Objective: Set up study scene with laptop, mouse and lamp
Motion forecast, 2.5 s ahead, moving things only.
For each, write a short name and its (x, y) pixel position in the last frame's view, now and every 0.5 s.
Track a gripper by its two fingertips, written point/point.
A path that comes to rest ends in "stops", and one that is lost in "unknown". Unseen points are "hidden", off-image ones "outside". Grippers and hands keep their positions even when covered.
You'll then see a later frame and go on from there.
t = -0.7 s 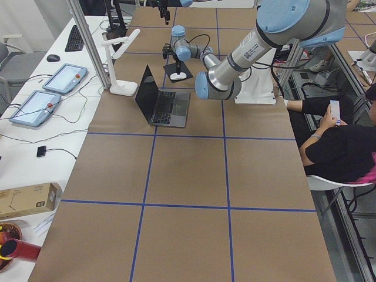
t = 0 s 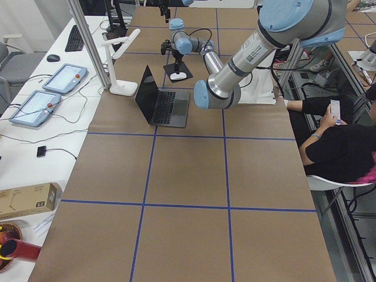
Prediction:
robot's left gripper: (178, 74)/(181, 65) (167, 92)/(173, 83) (145, 125)/(155, 114) (131, 162)/(143, 147) (147, 195)/(157, 177) (156, 202)/(165, 184)
robot's right gripper: (168, 22)/(164, 16) (168, 20)/(164, 13) (173, 19)/(168, 12) (179, 9)/(177, 4) (185, 5)/(185, 0) (186, 4)/outside

